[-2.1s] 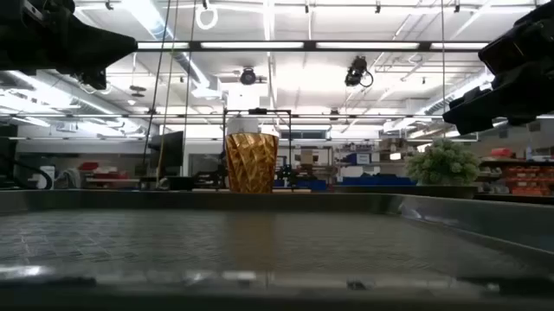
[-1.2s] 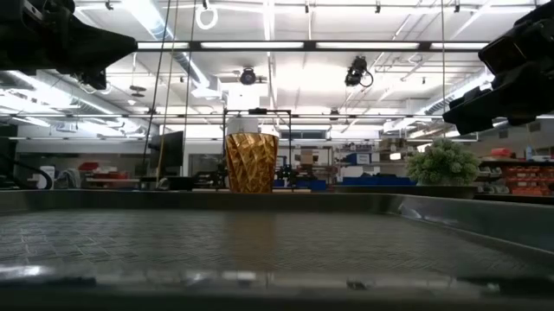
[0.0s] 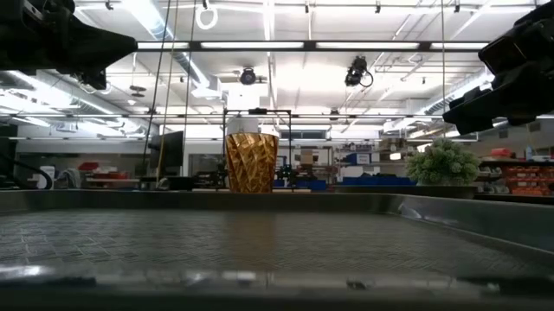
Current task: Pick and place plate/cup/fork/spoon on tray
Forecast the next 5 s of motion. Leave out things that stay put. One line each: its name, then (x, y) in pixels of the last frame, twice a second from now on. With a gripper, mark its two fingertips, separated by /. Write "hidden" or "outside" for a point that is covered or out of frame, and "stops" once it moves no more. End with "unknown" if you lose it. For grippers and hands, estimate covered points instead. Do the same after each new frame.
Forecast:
robot's left gripper: (135, 45)/(133, 42) (135, 45)/(133, 42) (135, 43)/(133, 40) (135, 43)/(133, 40) (135, 43)/(133, 40) (135, 43)/(133, 40) (135, 69)/(133, 66) (134, 77)/(132, 74) stops
robot's right gripper: (464, 110)/(446, 118) (464, 109)/(446, 118) (423, 61)/(416, 69) (410, 13)/(406, 29) (335, 57)/(337, 67) (298, 95)/(300, 103) (274, 104)/(276, 112) (250, 120)/(255, 127) (252, 137)/(256, 142) (256, 152)/(260, 155) (257, 153)/(259, 155)

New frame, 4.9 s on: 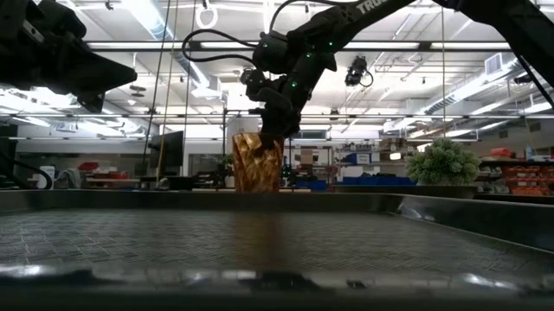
amber faceted cup: (258, 164) (259, 165) (267, 155) (279, 126) (315, 92) (358, 89) (353, 124) (355, 138) (359, 147) (362, 155) (363, 157)
robot's right gripper: (257, 153)/(259, 155) (258, 153)/(258, 153) (267, 146)/(267, 146) (263, 102)/(263, 102) (302, 77)/(302, 77) (364, 84)/(364, 84) (350, 113)/(350, 113) (348, 126)/(348, 126) (351, 126)/(351, 129) (350, 122)/(349, 128) (345, 91)/(344, 100)

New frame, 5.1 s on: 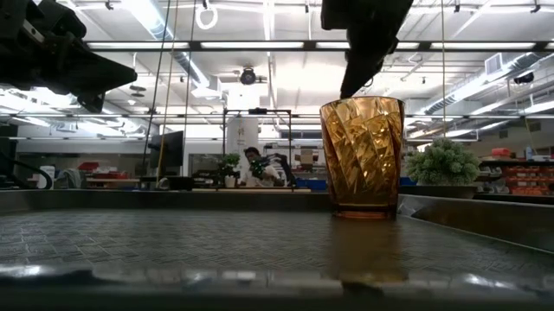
dark round plate: (406, 193) (406, 193) (406, 193) (406, 193) (406, 193) (406, 193) (406, 193) (406, 193) (406, 193) (409, 190) (399, 162)
robot's right gripper: (345, 91)/(345, 98) (368, 120)/(372, 121) (393, 144)/(401, 147) (406, 167)/(416, 169) (443, 159)/(458, 160) (444, 165)/(455, 167) (436, 169)/(436, 169) (448, 192)/(440, 185) (452, 205)/(447, 200) (447, 196)/(446, 196) (412, 152)/(412, 152)

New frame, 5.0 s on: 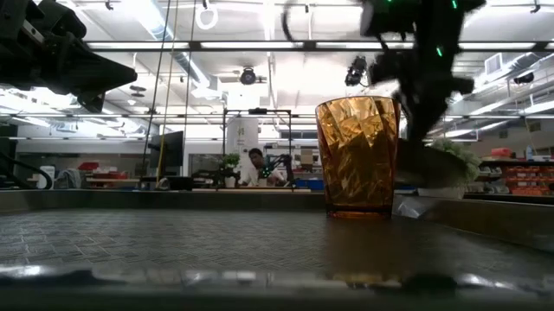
dark round plate: (399, 162) (326, 121) (254, 80) (202, 53) (235, 79) (261, 122) (276, 148) (274, 156) (280, 181) (285, 201) (282, 199)
robot's right gripper: (412, 152)/(412, 152) (324, 64)/(324, 64) outside outside outside outside outside outside (549, 139)/(542, 143) (469, 190)/(474, 190) (446, 197)/(454, 196)

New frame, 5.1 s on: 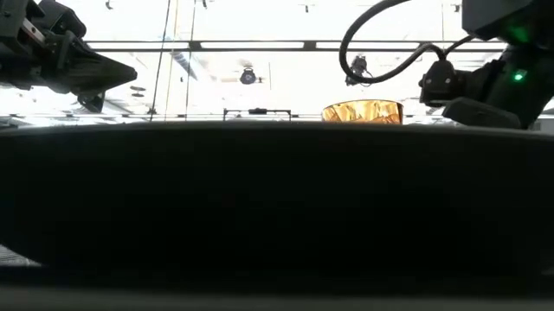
fork with reddish-brown handle: hidden hidden hidden hidden hidden hidden (374, 70) (352, 59) (325, 46) (297, 33) (295, 13)
robot's left gripper: (134, 74)/(132, 71) (134, 73)/(133, 70) (135, 72)/(133, 69) (135, 72)/(133, 69) (134, 72)/(133, 69) (139, 76)/(138, 72) (148, 54)/(147, 49) (171, 53)/(172, 41) (201, 40)/(205, 26) (232, 16)/(239, 3) outside
robot's right gripper: (446, 196)/(455, 194) (449, 210)/(457, 208) (455, 219)/(462, 217) (468, 219)/(468, 219) (482, 195)/(482, 195) (448, 131)/(448, 131) (379, 84)/(379, 84) (337, 53)/(337, 53) (293, 43)/(293, 43) (283, 35)/(283, 35) outside

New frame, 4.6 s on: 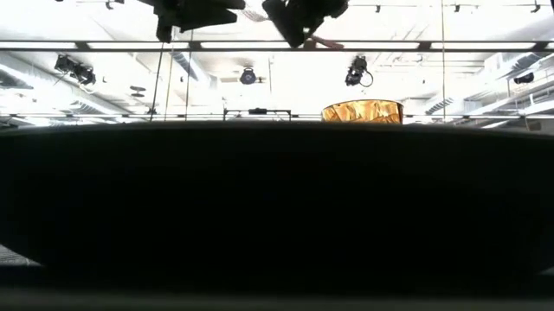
fork with reddish-brown handle: (292, 30) (296, 9) (293, 4) (293, 2) (252, 22) (177, 48) (39, 74) (53, 100) (65, 123) hidden hidden
robot's left gripper: (235, 15)/(242, 1) outside outside outside outside (168, 41)/(168, 40) (84, 73)/(83, 72) (65, 129)/(65, 127) (94, 130)/(93, 129) (92, 150)/(90, 136) (100, 157)/(98, 144)
robot's right gripper: (285, 27)/(285, 27) outside outside outside outside outside outside outside outside outside outside

